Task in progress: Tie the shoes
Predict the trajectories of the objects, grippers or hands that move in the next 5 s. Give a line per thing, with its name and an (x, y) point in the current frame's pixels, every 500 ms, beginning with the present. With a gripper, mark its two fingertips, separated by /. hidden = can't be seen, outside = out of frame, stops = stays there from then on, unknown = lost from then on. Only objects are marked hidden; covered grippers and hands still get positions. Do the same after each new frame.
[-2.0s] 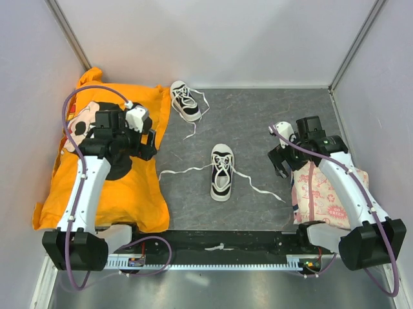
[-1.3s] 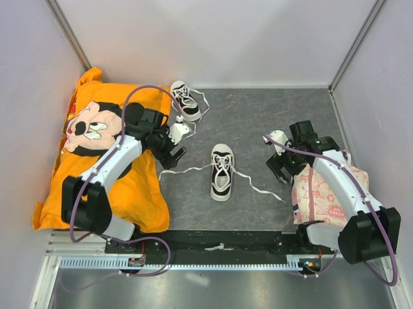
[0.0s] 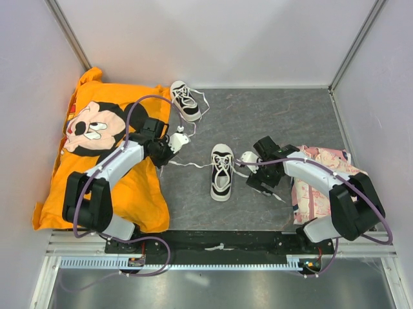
white shoelace: (222, 169) (222, 169) (220, 164) (213, 165) (208, 171) (208, 172) (209, 170) (211, 166) stops
robot's left gripper: (166, 163)/(166, 163) (169, 164)/(169, 164) (167, 149)/(167, 149) (169, 174)/(169, 174) (169, 200)/(169, 200) (169, 208)/(169, 208) (175, 182)/(175, 182) (192, 129)/(192, 129) (195, 134)/(195, 134) (192, 145)/(192, 145) (186, 155)/(186, 155)
robot's right gripper: (265, 194)/(272, 178) (266, 194)/(266, 194) (262, 153)/(262, 153) (210, 143)/(210, 143) (185, 171)/(185, 171) (181, 182)/(182, 181) (189, 156)/(196, 144) (238, 146)/(252, 129) (250, 157)/(265, 140) (246, 168)/(258, 151) (222, 169)/(230, 154)

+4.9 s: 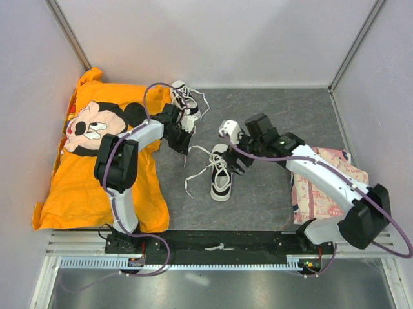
robot's left gripper: (187, 154)/(187, 154) (183, 163)/(183, 163) (184, 163)/(184, 163) (184, 163)/(184, 163) (185, 165)/(185, 165) (183, 177)/(183, 177) (178, 178)/(181, 182) (201, 156)/(203, 171) (221, 159)/(221, 167) (224, 159)/(224, 170) (225, 162)/(224, 168)
robot's right gripper: (228, 169)/(236, 152) (200, 177)/(203, 164) (197, 178)/(198, 165) (198, 175)/(198, 169) (200, 170)/(200, 170) (216, 164)/(216, 164) (228, 164)/(228, 164) (226, 167)/(226, 167) (227, 168)/(227, 168) (227, 167)/(227, 167) (227, 165)/(227, 165)

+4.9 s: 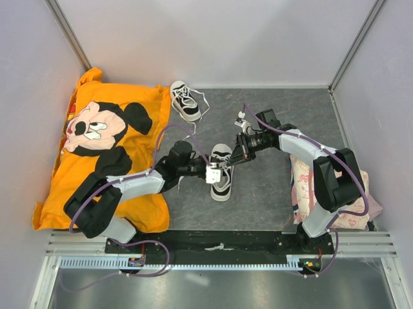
robot's left gripper: (224, 162)/(224, 169) (226, 164)/(226, 165) (224, 165)/(224, 165) (222, 166)/(222, 166) (222, 166)/(222, 166) (220, 165)/(220, 165) (219, 160)/(219, 160) (219, 162)/(219, 162) (220, 163)/(220, 163) (218, 163)/(218, 163) (221, 159)/(221, 159)
robot's right gripper: (227, 164)/(227, 164) (227, 164)/(227, 164) (227, 161)/(227, 161) (226, 147)/(230, 146) (224, 159)/(228, 157) (226, 160)/(226, 160) (227, 159)/(227, 159) (223, 157)/(227, 155) (224, 159)/(224, 159) stops

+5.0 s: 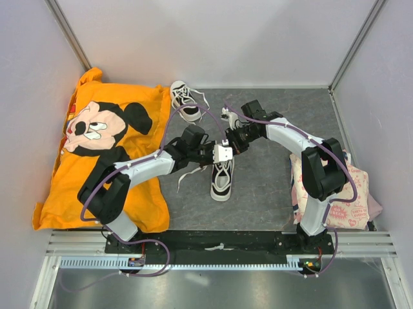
robot's left gripper: (221, 158)/(221, 158) (223, 162)/(223, 162) (226, 160)/(226, 160) (226, 160)/(226, 160) (226, 160)/(226, 160) (226, 161)/(226, 161) (225, 162)/(225, 162) (226, 162)/(226, 162) (226, 162)/(226, 162) (226, 161)/(226, 162) (202, 146)/(206, 159)
robot's right gripper: (224, 158)/(224, 158) (225, 157)/(226, 156) (232, 151)/(237, 151) (230, 157)/(235, 157) (235, 155)/(239, 156) (229, 161)/(233, 161) (228, 161)/(232, 161) (226, 159)/(230, 159) (226, 157)/(230, 158) (227, 157)/(227, 157) (230, 154)/(230, 154)

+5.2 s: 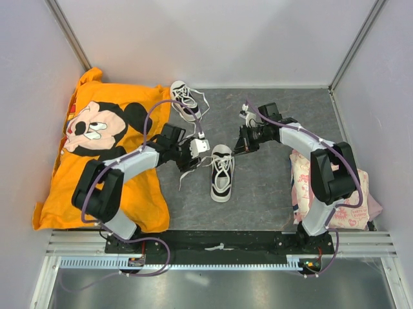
white shoelace: (216, 165) (216, 165) (215, 165) (215, 165) (215, 164) (218, 166) (221, 167) (223, 169) stops
robot's left gripper: (194, 156)/(197, 167) (192, 171)/(192, 171) (174, 168)/(174, 168) (168, 167)/(168, 167) (168, 168)/(168, 168) (168, 168)/(168, 168) (188, 176)/(188, 176) (234, 206)/(233, 210) (195, 147)/(201, 159) (205, 140)/(212, 146) (213, 145)/(219, 150)
robot's right gripper: (232, 154)/(232, 154) (236, 155)/(236, 155) (244, 153)/(244, 153) (254, 150)/(254, 150) (249, 141)/(249, 141) (249, 140)/(249, 140) (241, 142)/(241, 142) (216, 144)/(217, 142) (233, 152)/(245, 143) (236, 177)/(246, 171) (231, 175)/(242, 170)

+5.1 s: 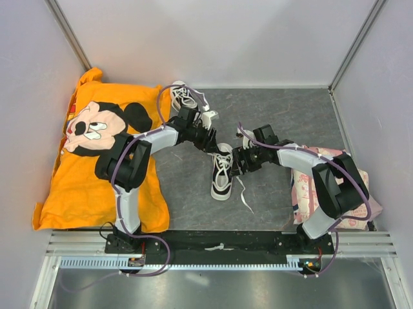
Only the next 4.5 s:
robot's left gripper: (214, 148)/(219, 151) (213, 150)/(213, 150) (208, 150)/(208, 150) (201, 150)/(201, 150) (182, 151)/(182, 151) (178, 156)/(178, 156) (177, 166)/(177, 166) (175, 157)/(181, 159) (166, 127)/(179, 143) (193, 148)/(194, 168)
robot's right gripper: (230, 175)/(241, 171) (235, 175)/(243, 172) (238, 183)/(246, 178) (247, 182)/(247, 182) (263, 175)/(263, 175) (274, 169)/(274, 169) (272, 173)/(272, 173) (266, 172)/(267, 172) (261, 165)/(275, 152) (248, 139)/(262, 124)

